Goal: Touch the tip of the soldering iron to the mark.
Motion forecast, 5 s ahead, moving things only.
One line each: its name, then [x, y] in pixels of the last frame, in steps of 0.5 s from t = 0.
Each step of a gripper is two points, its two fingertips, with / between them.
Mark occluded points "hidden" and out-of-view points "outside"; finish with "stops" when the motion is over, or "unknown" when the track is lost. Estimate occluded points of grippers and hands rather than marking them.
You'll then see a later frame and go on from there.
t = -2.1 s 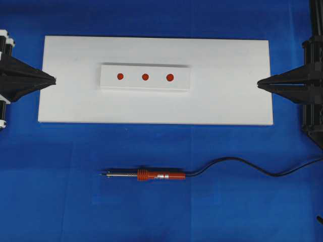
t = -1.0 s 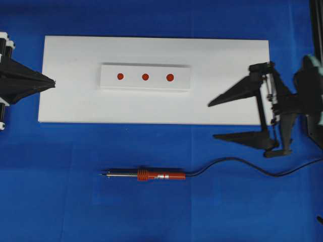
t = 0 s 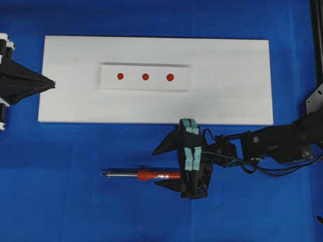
red-handled soldering iron: [143, 175] [143, 175] [144, 174] [146, 173] [148, 163] [153, 151] [160, 118] [166, 67] [171, 55] [179, 61] [181, 63]
robot's right gripper: [156, 186]/[157, 154] [151, 188]/[155, 159] [153, 176]/[154, 170] [154, 175]/[154, 171] [158, 168]/[158, 163] [165, 166]/[165, 161] [169, 124]/[170, 119] [177, 63]/[178, 58] [177, 58]/[178, 53] [191, 67]/[192, 62] [191, 67]/[192, 62]

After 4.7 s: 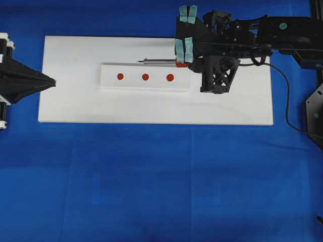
red-handled soldering iron: [181, 63] [181, 63] [181, 63] [174, 68] [163, 74] [161, 77] [161, 77] [161, 77] [161, 76] [160, 67] [162, 62]
robot's right gripper: [191, 67]/[192, 62] [191, 67]/[192, 62] [190, 67]/[191, 63] [183, 72]/[183, 67] [170, 77]/[171, 73] [168, 81]/[169, 77] [168, 81]/[169, 76] [168, 80]/[169, 76] [169, 80]/[169, 76] [167, 70]/[167, 65] [170, 65]/[171, 60]

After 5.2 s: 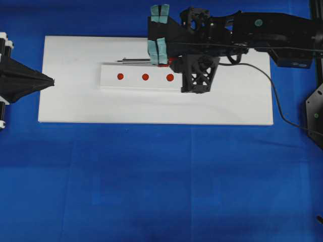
red-handled soldering iron: [164, 62] [181, 66] [191, 68] [191, 68] [191, 68] [186, 74] stops
robot's right gripper: [173, 65]/[174, 60] [199, 71]/[200, 66] [201, 72]/[201, 67] [201, 71]/[201, 67] [200, 73]/[201, 68] [193, 79]/[194, 75] stops

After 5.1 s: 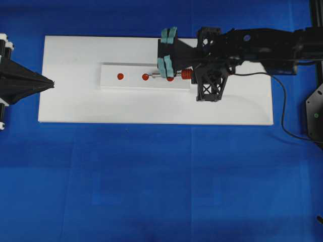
red-handled soldering iron: [187, 74] [196, 69] [205, 65] [214, 60] [226, 62] [226, 62] [223, 65] [217, 73] [214, 75] stops
robot's right gripper: [196, 78]/[197, 74] [201, 60]/[201, 55] [201, 59]/[202, 54] [225, 64]/[225, 59] [236, 67]/[237, 62] [236, 67]/[237, 62] [236, 69]/[237, 64] [227, 78]/[228, 73] [222, 79]/[223, 75] stops

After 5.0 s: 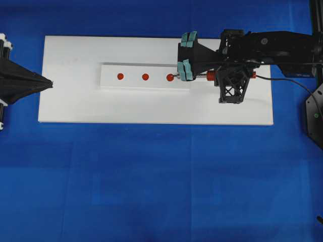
red-handled soldering iron: [213, 76] [213, 76] [214, 74] [221, 69] [226, 68] [223, 91] [230, 151] [205, 161] [153, 166] [138, 168] [136, 171]
robot's right gripper: [222, 80]/[223, 76] [222, 80]/[223, 76] [222, 80]/[223, 75] [232, 73]/[233, 69] [236, 68]/[237, 64] [232, 97]/[233, 92] [240, 154]/[241, 149] [226, 163]/[227, 158] [164, 169]/[165, 164] [148, 171]/[148, 165] [147, 172]/[147, 167]

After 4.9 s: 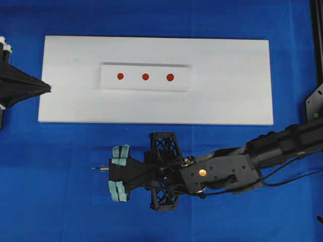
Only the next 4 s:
robot's right gripper: [147, 171]/[148, 167] [146, 178]/[147, 173] [146, 179]/[147, 174] [145, 193]/[149, 160] [149, 186]/[153, 151] [152, 170]/[157, 134] [147, 97]/[157, 63] [186, 92]/[196, 57] [258, 90]/[265, 54]

